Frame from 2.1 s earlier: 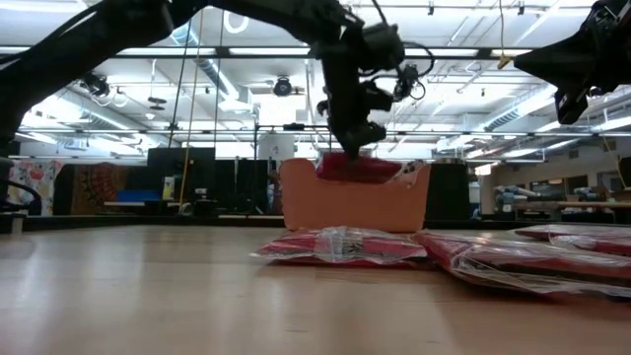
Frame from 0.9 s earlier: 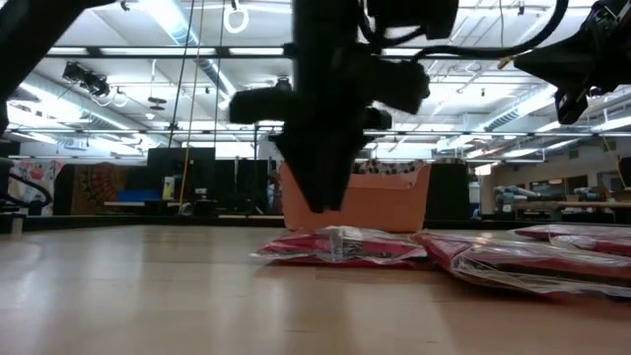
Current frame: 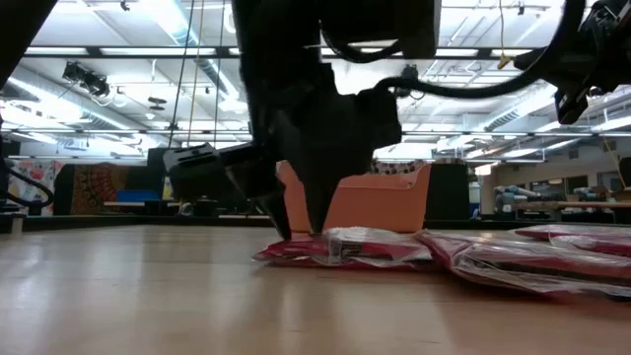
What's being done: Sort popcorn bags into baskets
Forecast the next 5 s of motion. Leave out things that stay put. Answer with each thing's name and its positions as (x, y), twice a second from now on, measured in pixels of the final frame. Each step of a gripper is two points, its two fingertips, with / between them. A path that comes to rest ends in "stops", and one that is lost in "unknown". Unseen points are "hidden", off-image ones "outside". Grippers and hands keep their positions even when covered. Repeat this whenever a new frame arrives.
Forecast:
red popcorn bag: (347, 249) (406, 256) (427, 234) (400, 153) (387, 121) (361, 150) (355, 187) stops
red popcorn bag: (537, 264) (571, 263) (584, 261) (570, 261) (570, 261) (570, 261) (570, 261) (570, 261) (570, 261) (531, 255) (482, 248)
robot's left gripper: (319, 235)/(293, 245) (354, 246)/(327, 259) (324, 249)/(324, 250) (352, 133)/(352, 133) (358, 114)/(358, 114) (336, 112)/(336, 112) (335, 140)/(335, 140) (402, 123)/(405, 122) (540, 179)/(553, 177) (540, 233)/(551, 237) (392, 233)/(408, 238)

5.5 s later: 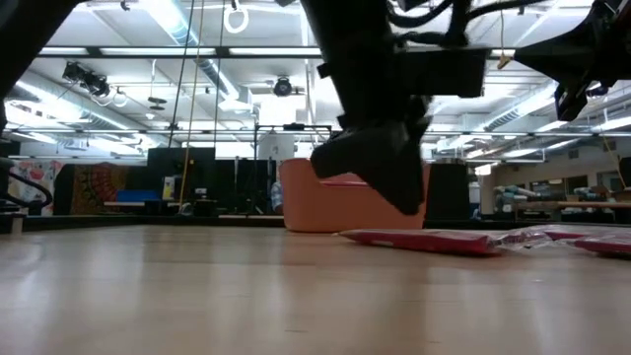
red popcorn bag: (434, 241) (434, 241) (431, 232) (400, 196) (351, 146) (347, 169) (349, 178) stops
robot's left gripper: (420, 202)/(416, 216) (412, 218)/(402, 241) (396, 240)/(395, 243) (402, 133)/(402, 134) (344, 137)/(344, 138) (333, 159)/(338, 163) (456, 144)/(465, 144) (482, 183)/(486, 189) (416, 114)/(413, 115) (326, 28)/(324, 25) outside
robot's right gripper: (515, 54)/(514, 56) (515, 53)/(514, 56) (515, 53)/(514, 55) (515, 51)/(514, 53) (515, 50)/(514, 52) (515, 50)/(514, 52) (515, 50)/(514, 52) (515, 50)/(514, 52) (515, 49)/(514, 51) (511, 34)/(510, 36) (491, 60)/(491, 62)

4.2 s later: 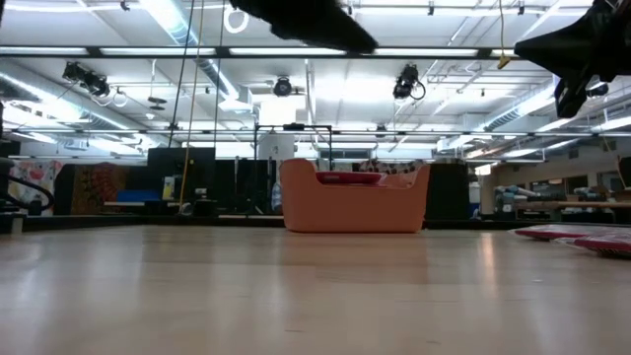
red popcorn bag: (577, 234) (577, 234) (577, 234) (577, 234) (577, 234) (577, 234) (578, 234) (546, 234) (506, 234) (466, 234) (465, 234)
robot's left gripper: (381, 50)/(379, 48) (305, 21)/(304, 18) outside outside (232, 12)/(232, 11) (182, 15)/(182, 14) (170, 29)/(170, 27) (171, 34)/(171, 33) stops
robot's right gripper: (515, 47)/(514, 50) (502, 36)/(502, 38) (492, 108)/(492, 109) (510, 191)/(511, 191) (539, 224)/(542, 215) (561, 244)/(564, 232) (565, 246)/(564, 241) (520, 227)/(519, 227) (429, 150)/(429, 150) (439, 196)/(439, 189) (471, 231)/(470, 221)

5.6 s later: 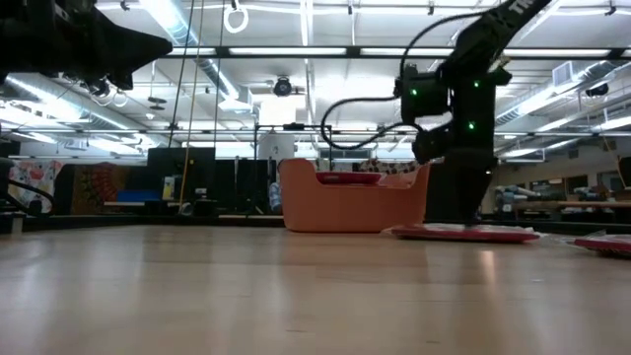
red popcorn bag: (464, 234) (459, 233) (459, 232) (454, 211) (444, 225) (444, 232) (444, 232) (443, 232) (442, 232) (438, 229) (386, 166)
robot's right gripper: (465, 223)/(467, 221) (470, 237)/(473, 238) (475, 239)/(476, 239) (457, 188)/(457, 188) (427, 150)/(427, 150) (447, 161)/(447, 161) (497, 218)/(486, 208) (493, 228)/(479, 209) (494, 241)/(480, 220) (485, 232)/(484, 231) (422, 131)/(422, 130)

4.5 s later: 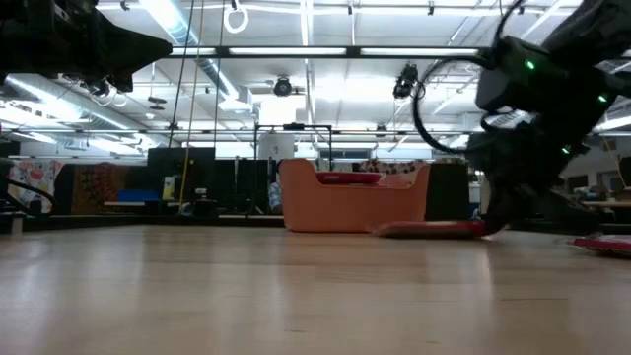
red popcorn bag: (438, 229) (386, 166) (362, 145) (345, 138) (352, 159) (355, 170) stops
red popcorn bag: (617, 245) (617, 245) (617, 245) (617, 245) (617, 245) (617, 245) (594, 243) (535, 239) (476, 234) (453, 233) (453, 233)
robot's right gripper: (485, 232)/(484, 231) (422, 131)/(422, 130) (384, 84)/(384, 84) (374, 112)/(374, 112) (384, 134)/(386, 130) (421, 139)/(420, 142) (629, 209)/(609, 214) (556, 244)/(540, 238) (412, 171)/(412, 164) (408, 221)/(410, 211) (420, 242)/(425, 224)

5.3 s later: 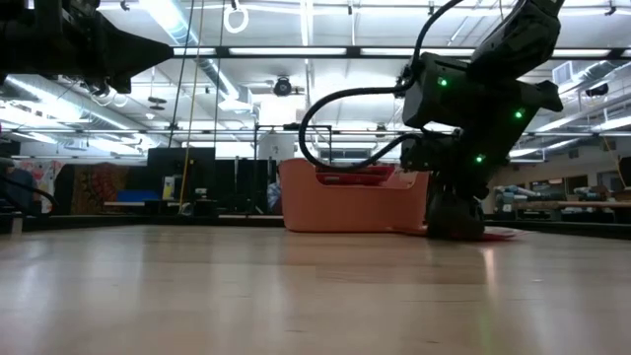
red popcorn bag: (455, 233) (472, 230) (482, 228) (460, 232) (438, 235) (436, 236) (439, 236) (436, 235) (433, 235) (427, 234) (421, 233)
robot's right gripper: (433, 243)/(436, 228) (471, 246)/(472, 241) (477, 215)/(477, 214) (446, 165)/(446, 165) (429, 141)/(429, 141) (439, 211)/(440, 208) (439, 236)/(437, 225) (430, 234)/(430, 220) (453, 252)/(454, 234) (465, 251)/(464, 247) (461, 218)/(461, 218)

